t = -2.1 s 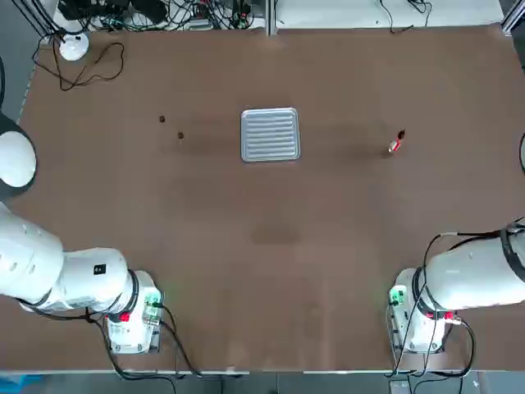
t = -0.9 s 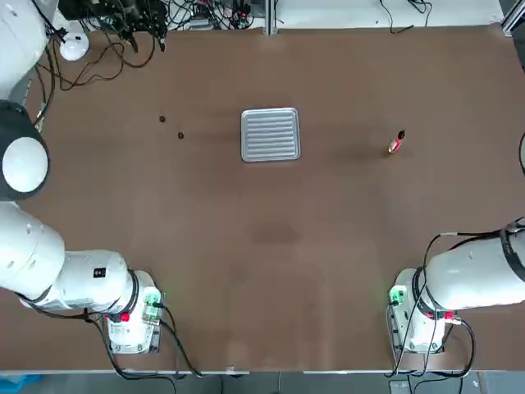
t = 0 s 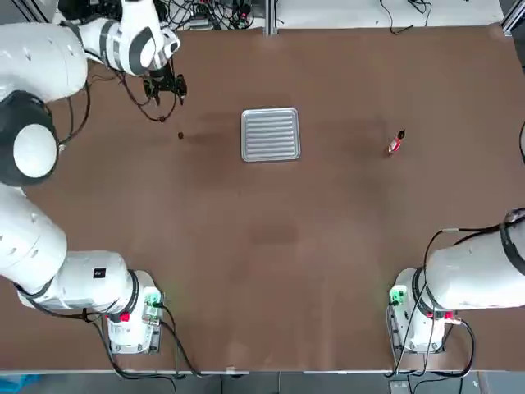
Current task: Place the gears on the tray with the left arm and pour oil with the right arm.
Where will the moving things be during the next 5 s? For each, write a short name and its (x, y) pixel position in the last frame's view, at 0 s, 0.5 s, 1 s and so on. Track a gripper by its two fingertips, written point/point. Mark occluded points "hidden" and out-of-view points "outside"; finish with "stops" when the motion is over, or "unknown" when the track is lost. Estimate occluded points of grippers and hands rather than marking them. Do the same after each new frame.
small black gear: (180, 135) (180, 135) (180, 135) (180, 135) (180, 135) (180, 135) (180, 135) (181, 135) (182, 132) (197, 120) (227, 117)
left gripper: (158, 104)/(181, 103) (167, 126)/(189, 124) (171, 135)/(192, 134) (171, 138)/(190, 136) (172, 137)/(189, 136) (173, 137)/(188, 135) (174, 137)/(187, 135) (177, 136)/(185, 135) (179, 133)/(185, 132) (195, 121)/(201, 120) (225, 118)/(231, 117)
right gripper: outside (481, 2)/(483, 6) (467, 24)/(469, 30) (459, 61)/(459, 73) (436, 88)/(439, 108) (421, 114)/(426, 135) (410, 120)/(414, 143) (403, 127)/(407, 150) (398, 131)/(402, 154) (395, 130)/(399, 152) (393, 131)/(397, 149)

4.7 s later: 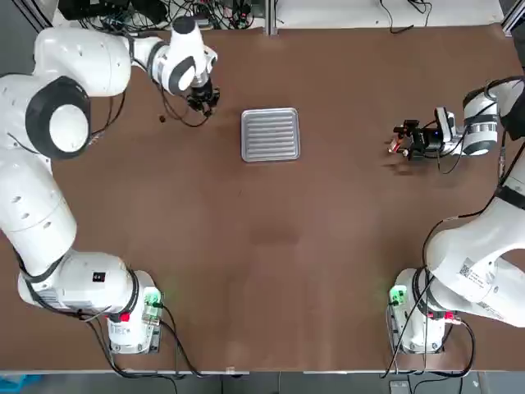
small black gear: (208, 113) (240, 120) (260, 131) (266, 138) stops
oil bottle with red label: (396, 143) (396, 143) (396, 143) (396, 142) (395, 140) (394, 137) (393, 135) (390, 121) (387, 105) (378, 94) (360, 94)
left gripper: (205, 114)/(211, 113) (238, 121)/(244, 120) (257, 131)/(263, 131) (263, 139)/(269, 138) (259, 134)/(268, 132) (250, 122)/(266, 119) (241, 111)/(263, 107) (206, 90)/(228, 88) (173, 88)/(194, 90) (155, 98)/(174, 103) (157, 111)/(172, 115)
right gripper: (394, 130)/(398, 151) (393, 132)/(397, 148) (393, 133)/(396, 146) (393, 134)/(395, 146) (392, 133)/(394, 144) (390, 130)/(393, 141) (389, 126)/(391, 138) (386, 112)/(388, 122) (384, 95)/(386, 104) (374, 87)/(375, 94) (355, 87)/(357, 92)

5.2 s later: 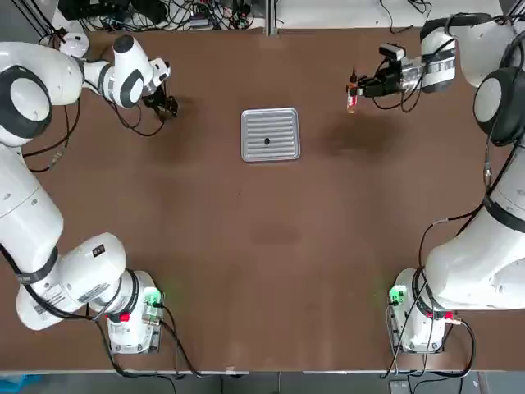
small black gear: (162, 119) (162, 119) (162, 119) (162, 119) (162, 119) (162, 119) (184, 110) (210, 98) (243, 117) (258, 132) (262, 138)
oil bottle with red label: (352, 94) (334, 96) (315, 93) (301, 92) (302, 94) (302, 94) (305, 92) (308, 89) (307, 91) (306, 100) (302, 105)
left gripper: (158, 115)/(173, 118) (159, 117)/(174, 119) (159, 117)/(172, 120) (159, 118)/(170, 121) (160, 118)/(166, 121) (160, 118)/(166, 121) (181, 109)/(187, 111) (208, 98)/(213, 99) (241, 117)/(246, 117) (256, 132)/(262, 132) (259, 138)/(266, 137)
right gripper: (347, 88)/(349, 92) (328, 90)/(329, 94) (310, 88)/(310, 92) (296, 87)/(297, 91) (297, 89)/(297, 92) (297, 89)/(297, 93) (300, 87)/(301, 90) (304, 84)/(304, 87) (302, 87)/(303, 90) (300, 95)/(301, 99) (297, 99)/(298, 104)

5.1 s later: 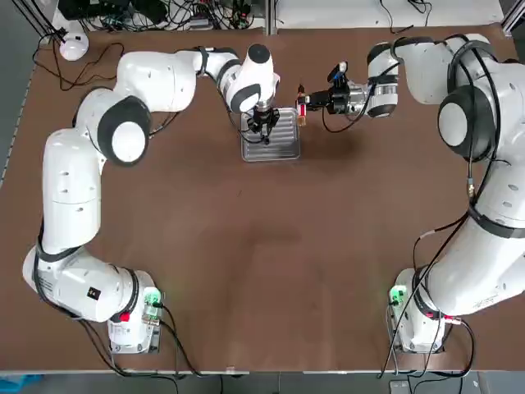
oil bottle with red label: (301, 106) (300, 107) (294, 113) (286, 114) (279, 118) (278, 124) (274, 133) stops
left gripper: (259, 139)/(267, 138) (250, 126)/(272, 121) (232, 92)/(255, 88) (201, 65)/(224, 63) (169, 46)/(193, 43) (160, 37)/(185, 35) (142, 29)/(167, 29) (117, 21)/(145, 21) (105, 23)/(133, 22) (104, 29)/(132, 28) (100, 27)/(128, 25)
right gripper: (296, 100)/(297, 105) (295, 101)/(296, 107) (289, 105)/(291, 113) (282, 105)/(284, 115) (276, 109)/(277, 121) (275, 115)/(277, 127) (272, 124)/(274, 137) stops

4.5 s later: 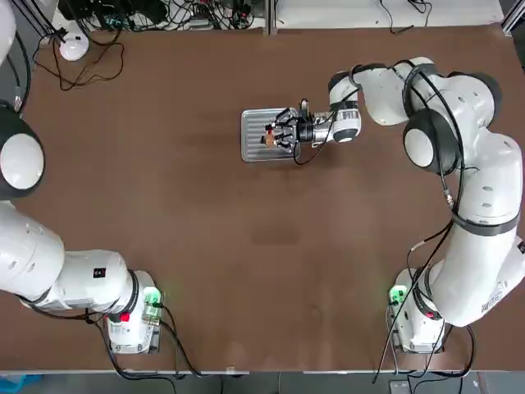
oil bottle with red label: (269, 136) (272, 135) (274, 134) (312, 120) (346, 113) (373, 118) (397, 122) (405, 121) (406, 124) (407, 127) (408, 128)
left gripper: (104, 29)/(132, 28) (100, 27)/(128, 25) (95, 25)/(123, 22) (94, 24)/(122, 21) (94, 24)/(122, 21) (94, 24)/(122, 21) (93, 24)/(121, 21) (89, 23)/(116, 18) stops
right gripper: (267, 126)/(270, 139) (270, 125)/(272, 137) (273, 124)/(275, 136) (309, 111)/(311, 122) (341, 105)/(343, 114) (368, 112)/(370, 118) (392, 116)/(393, 121) (401, 113)/(402, 122) (402, 116)/(405, 127) (403, 119)/(406, 131) (404, 118)/(407, 133)

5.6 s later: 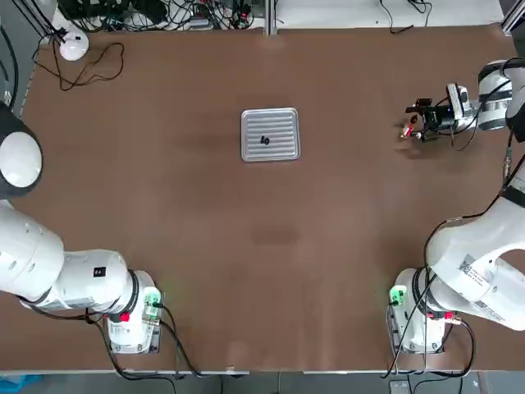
right gripper: (405, 110)/(411, 135) (405, 108)/(412, 133) (414, 89)/(423, 111) (423, 67)/(434, 85) (436, 43)/(446, 56) (442, 30)/(449, 40) (441, 21)/(446, 27) (449, 13)/(453, 18) (451, 12)/(471, 14) (452, 14)/(482, 15) (452, 18)/(482, 19)

